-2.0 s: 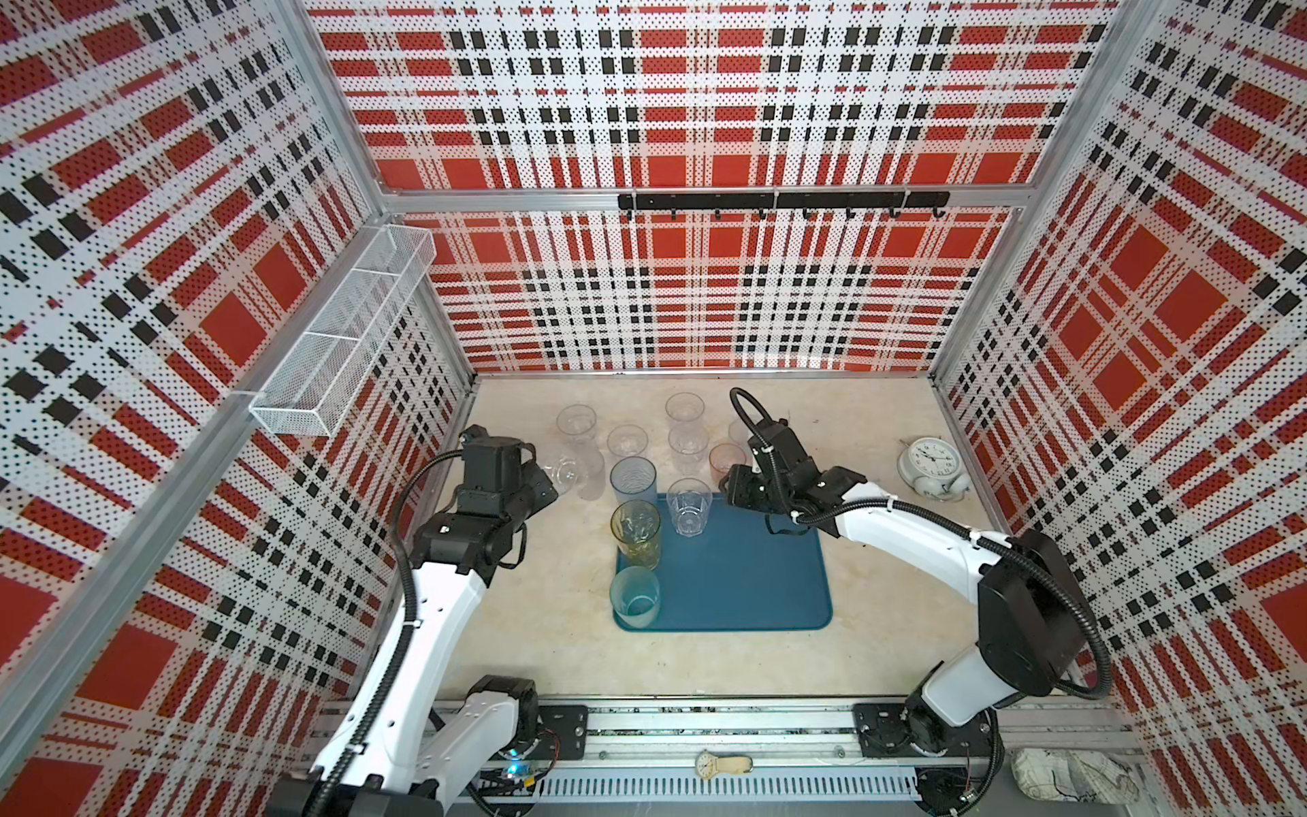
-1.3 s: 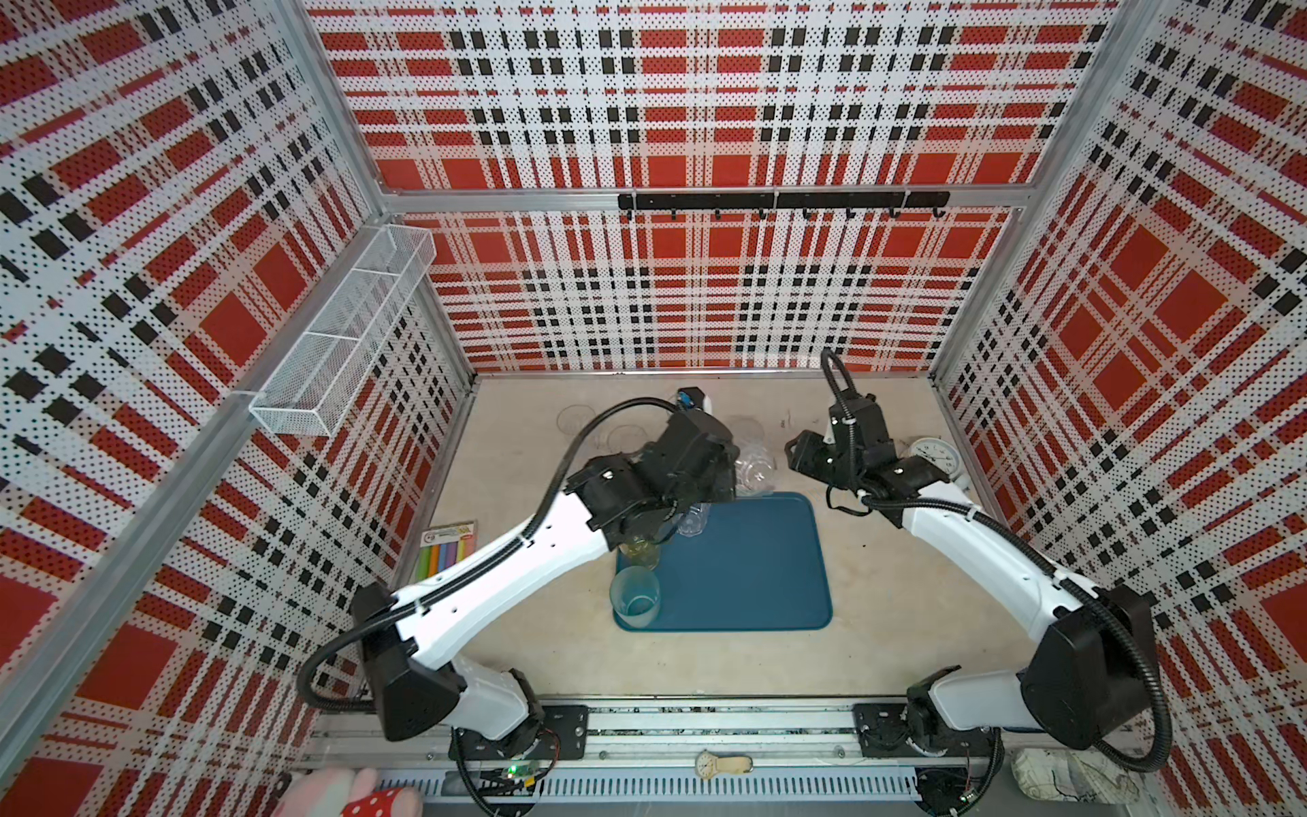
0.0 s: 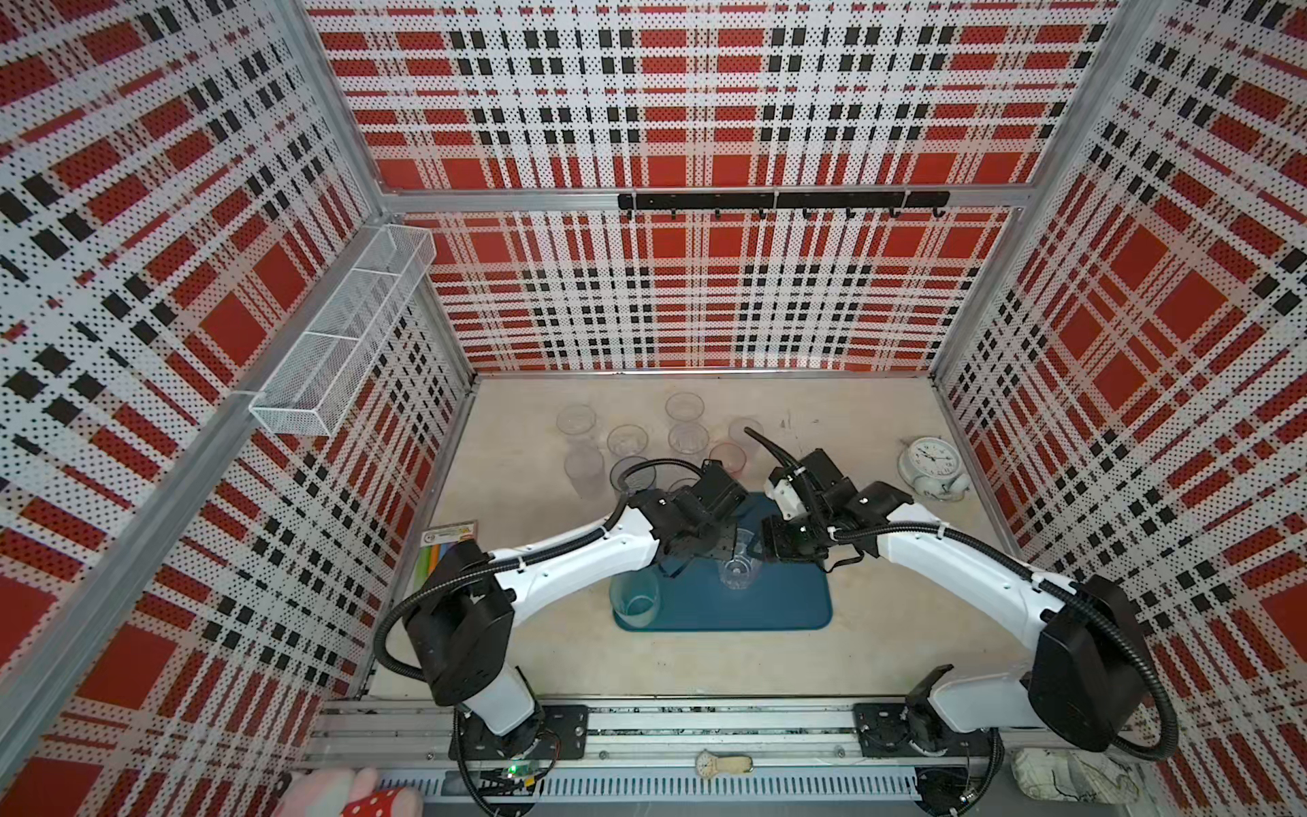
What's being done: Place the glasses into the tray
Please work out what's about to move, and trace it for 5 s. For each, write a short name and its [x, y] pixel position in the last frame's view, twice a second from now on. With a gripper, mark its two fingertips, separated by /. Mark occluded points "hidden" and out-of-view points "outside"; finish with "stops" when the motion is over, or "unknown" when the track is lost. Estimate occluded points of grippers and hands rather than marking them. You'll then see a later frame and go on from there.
clear faceted glass: [739, 560] [726, 558] [692, 554] stops
clear faceted glass: [578, 427] [578, 427] [578, 427] hidden hidden [578, 427] [578, 427] [577, 427] [572, 429] [570, 425] [562, 390]
robot's left gripper: [712, 536]/[725, 538] [659, 463]/[673, 462] [638, 462]/[651, 460] [618, 461]/[631, 458] [516, 481]/[547, 462] [508, 481]/[537, 460] [525, 437]/[550, 421] [543, 429]/[561, 418] [553, 440]/[565, 433] [556, 434]/[559, 432] [549, 401]/[553, 400]
robot's right gripper: [749, 552]/[772, 553] [742, 561]/[756, 565] [699, 546]/[711, 551] [698, 525]/[712, 531] [679, 557]/[699, 564] [692, 536]/[712, 544] [720, 501]/[741, 507] [727, 508]/[749, 514] [722, 511]/[744, 517] [721, 516]/[743, 522] [722, 505]/[744, 510]

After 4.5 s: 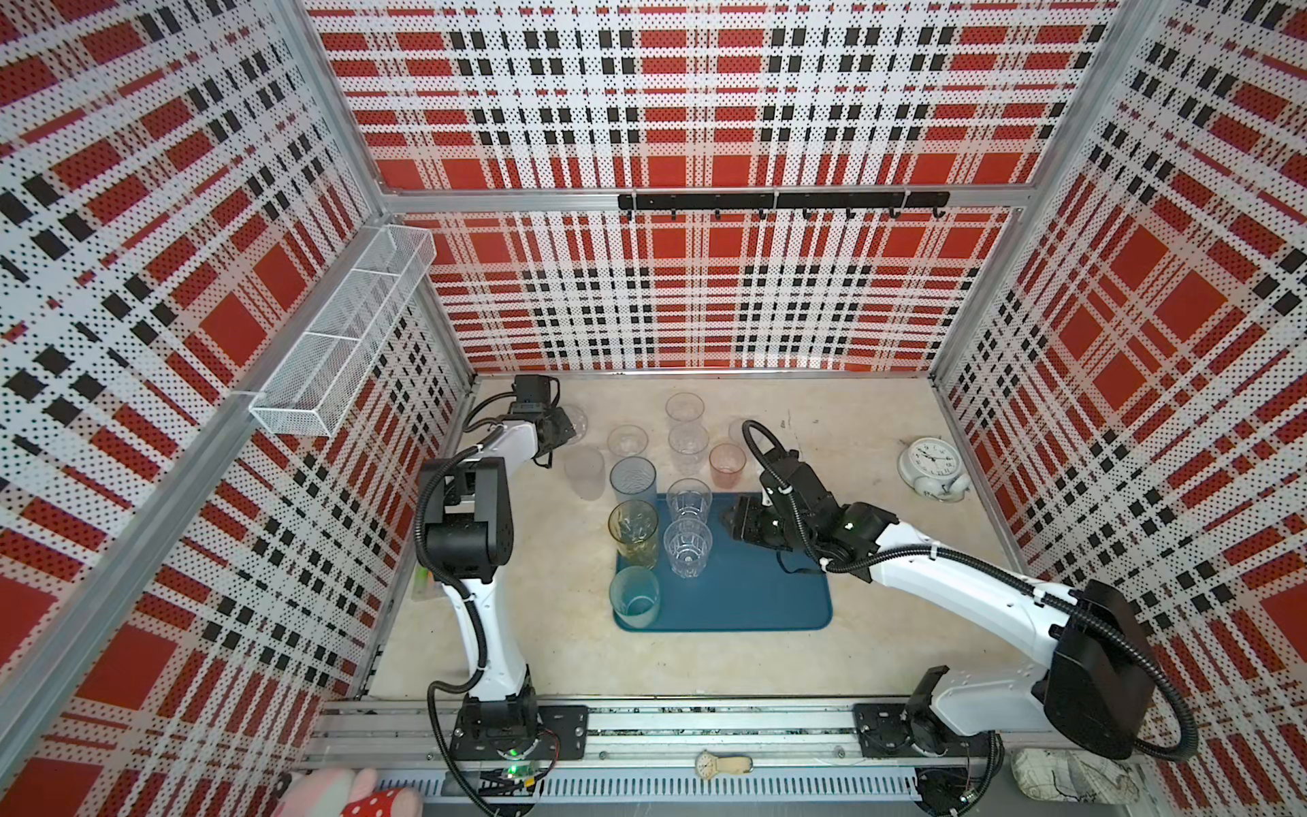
clear faceted glass: [570, 425] [562, 390] [687, 387] [770, 507] [749, 584] [743, 594] [732, 596] [715, 596] [682, 596] stops
robot's left gripper: [556, 434]/[559, 432] [549, 402]/[553, 400] [675, 370]/[679, 369] [746, 496]/[751, 497] [730, 575]/[734, 577] [721, 581]/[731, 588] [718, 536]/[738, 545] [659, 466]/[679, 469] [638, 434]/[659, 435] [571, 412]/[597, 407] [559, 430]/[585, 421]
robot's right gripper: [721, 516]/[743, 522] [722, 505]/[744, 510] [757, 417]/[781, 422] [836, 426]/[859, 438] [808, 459]/[832, 468] [799, 514]/[823, 522] [757, 581]/[780, 588] [719, 594]/[741, 603] [686, 580]/[706, 589] [731, 492]/[753, 500] [737, 432]/[762, 435]

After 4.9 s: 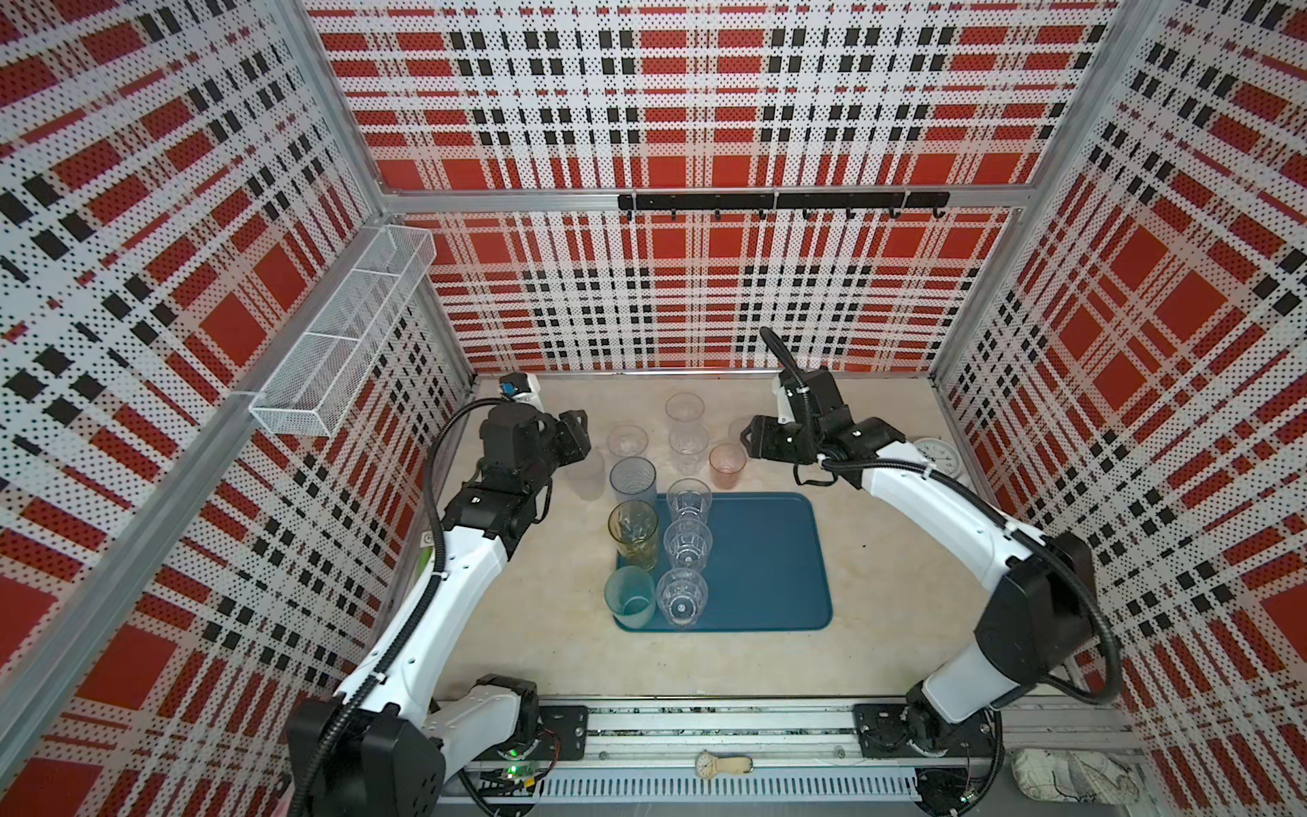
clear faceted glass: [688, 447] [688, 447] [688, 447] [692, 442] [698, 434] [703, 426] [737, 485] [740, 512] stops
robot's left gripper: [558, 423]/[585, 414] [562, 440]/[587, 430] [564, 441]/[590, 431] [568, 443]/[593, 433] [569, 444]/[594, 434] [590, 445]/[618, 438] [607, 436]/[637, 431] [613, 445]/[641, 441] [613, 445]/[642, 441] [612, 445]/[641, 441] [544, 439]/[573, 426]
robot's right gripper: [742, 437]/[767, 440] [707, 418]/[728, 419] [691, 434]/[710, 432] [691, 436]/[701, 436] [696, 440]/[699, 439] [711, 415]/[714, 414] [763, 481]/[766, 480] [757, 506]/[762, 504] [750, 501]/[757, 498] [748, 495]/[755, 493] [750, 473]/[771, 467]

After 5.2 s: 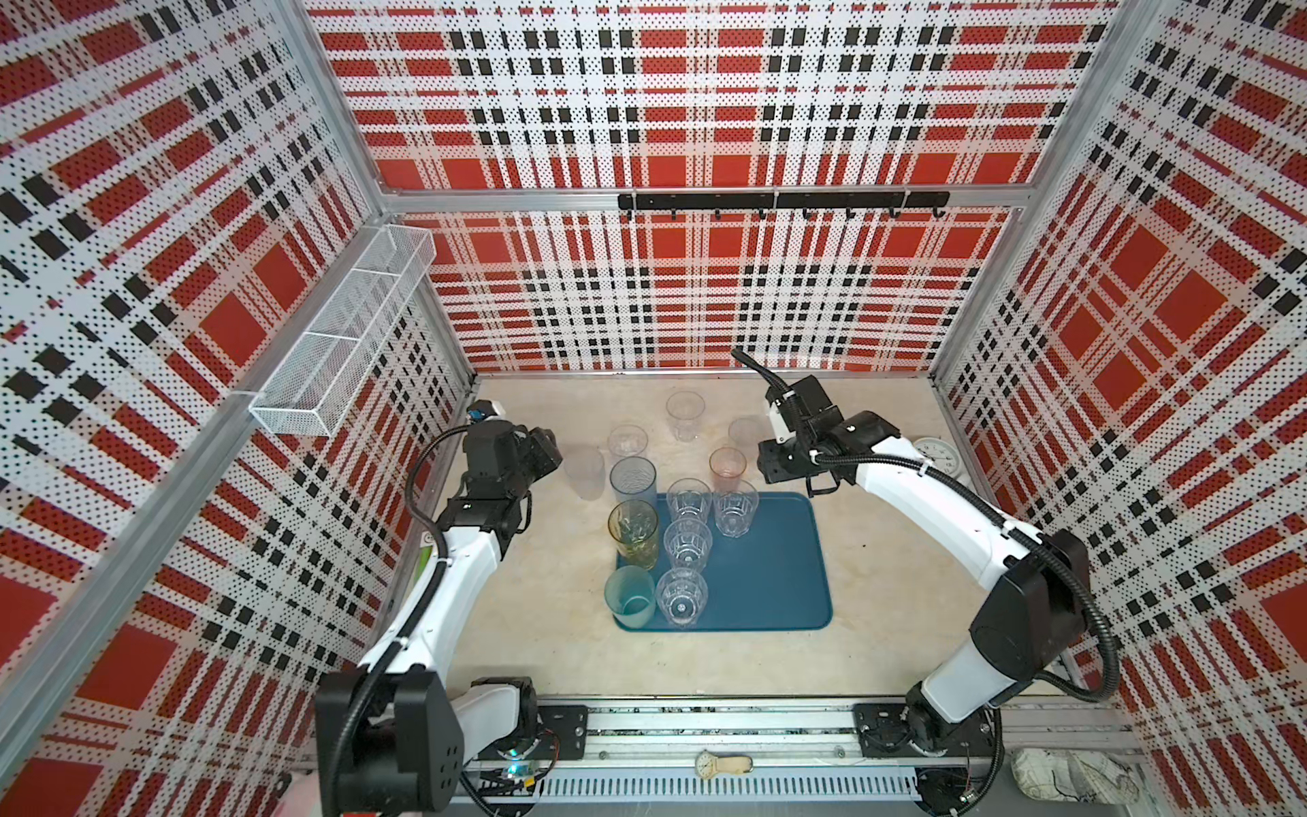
clear faceted glass: [684, 415] [684, 415] [684, 415] [687, 416] [691, 417] [694, 409] [704, 392] [766, 436] [751, 494] [737, 544] [736, 548]
robot's left gripper: [530, 448]/[554, 434] [559, 467]/[582, 454] [560, 466]/[585, 454] [569, 473]/[594, 462] [571, 471]/[596, 460] [571, 471]/[596, 460] [574, 469]/[601, 459] [612, 446]/[641, 440] [644, 455]/[674, 452] [625, 464]/[655, 460] [625, 464]/[656, 460]
robot's right gripper: [758, 466]/[780, 461] [745, 433]/[767, 432] [701, 394]/[722, 395] [689, 408]/[706, 409] [697, 420]/[705, 421] [697, 407]/[704, 408] [709, 381]/[716, 381] [774, 443]/[782, 443] [759, 531]/[768, 529] [747, 542]/[755, 540] [747, 549]/[756, 547]

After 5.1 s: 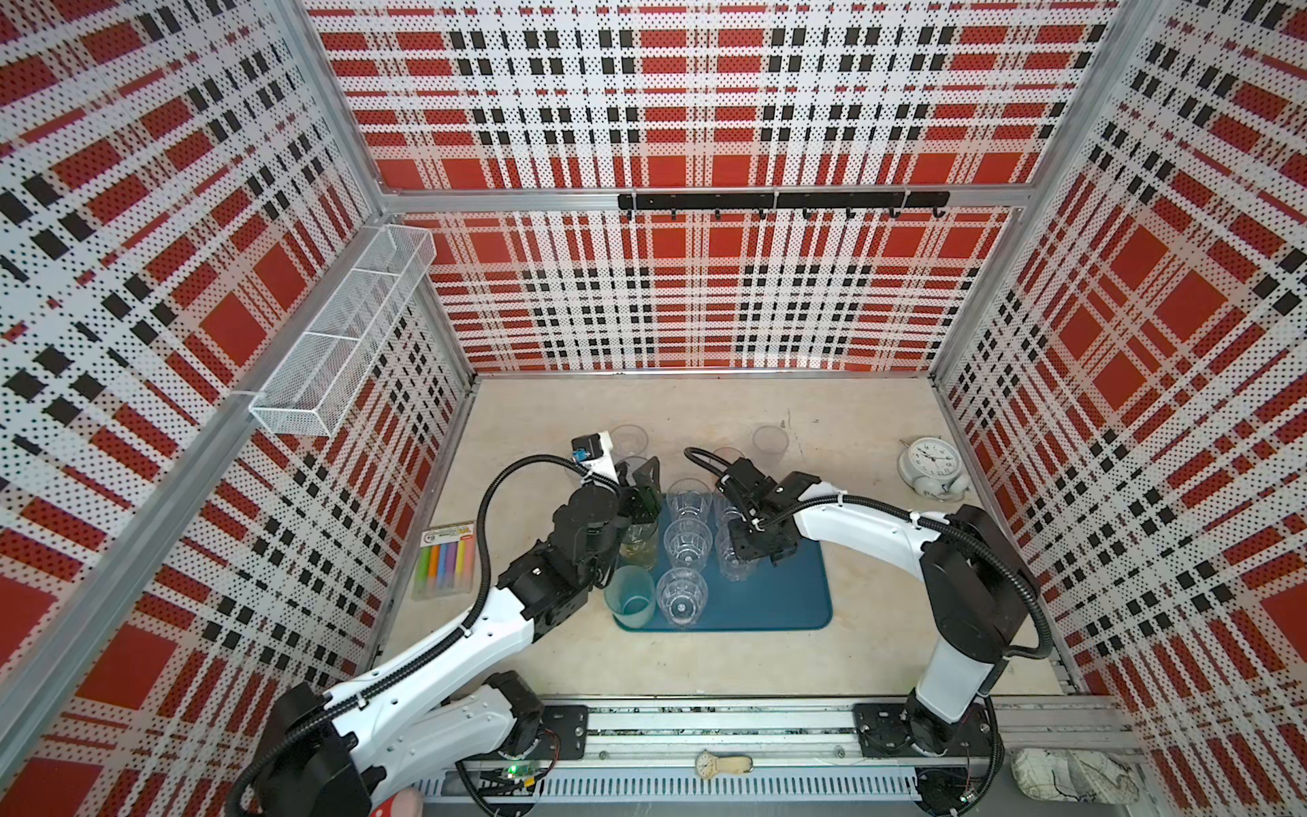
tall frosted glass: [584, 472] [584, 472] hidden [584, 472] [584, 472] [584, 472] [584, 472] [584, 472] [584, 473] [584, 476] [629, 493]
robot's left gripper: [625, 464]/[656, 460] [625, 464]/[656, 460] [579, 451]/[611, 442] [551, 466]/[578, 452] [559, 477]/[586, 464] [572, 485]/[600, 473] [559, 482]/[587, 469] [560, 487]/[582, 473] [567, 487]/[584, 475] [574, 489]/[581, 484] [572, 483]/[574, 481]
robot's right gripper: [745, 548]/[755, 546] [741, 540]/[758, 538] [746, 505]/[772, 506] [751, 492]/[777, 494] [761, 476]/[786, 479] [780, 444]/[803, 453] [771, 442]/[792, 451] [779, 439]/[801, 448] [782, 447]/[805, 456] stops

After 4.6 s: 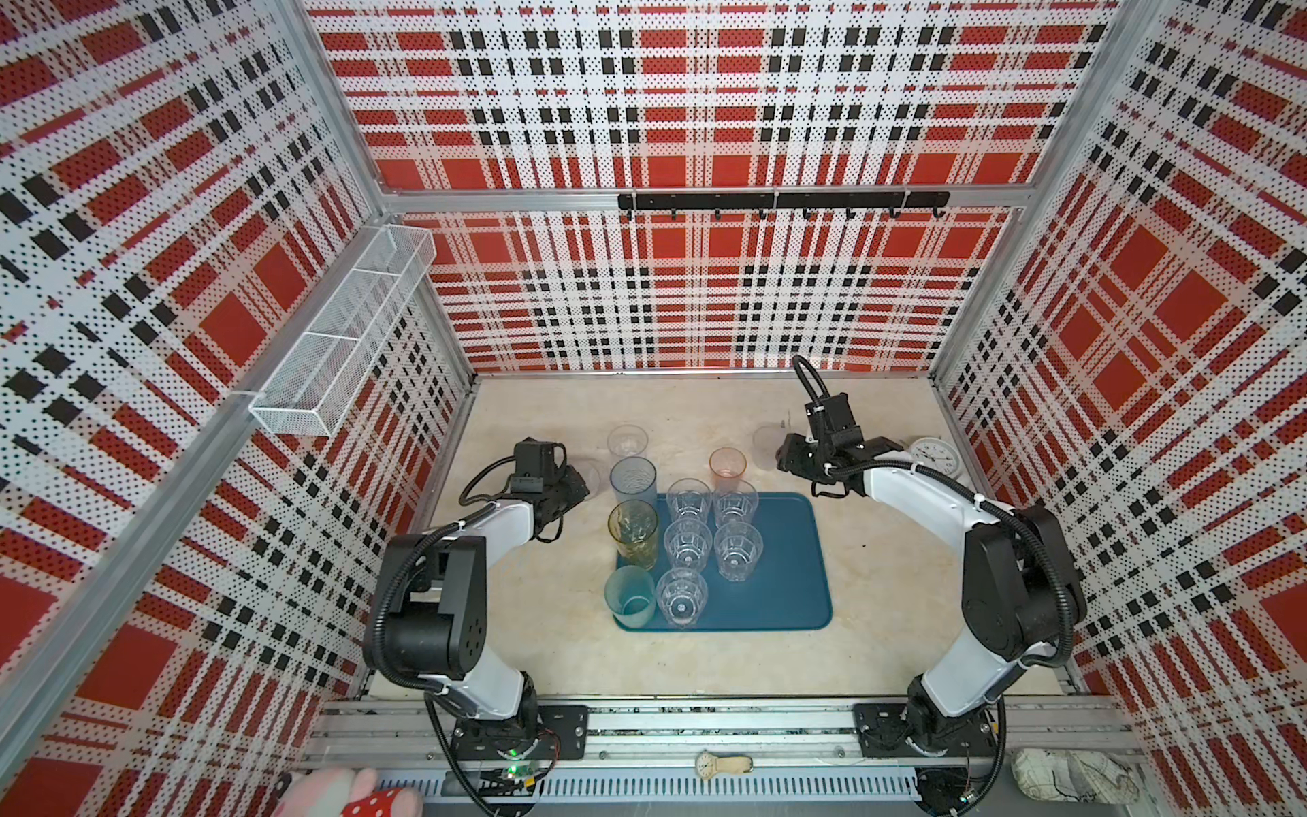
tall frosted glass: [586, 474] [644, 499] [703, 525] [744, 549] [740, 569] [736, 590] stops
robot's left gripper: [576, 488]/[579, 486] [565, 474]/[567, 472] [641, 423]/[645, 422] [730, 557]/[733, 559] [717, 600]/[721, 603] [716, 593]/[720, 596] [719, 585]/[722, 588] [723, 569]/[734, 577] [707, 524]/[720, 531] [605, 422]/[626, 419] [533, 450]/[555, 437]
robot's right gripper: [777, 454]/[800, 462] [771, 441]/[794, 449] [783, 439]/[806, 447] [798, 437]/[821, 447] [798, 442]/[821, 451] [799, 448]/[822, 458] [799, 450]/[822, 459] [799, 450]/[822, 459] [791, 452]/[814, 461] [769, 471]/[794, 476] [772, 445]/[800, 450]

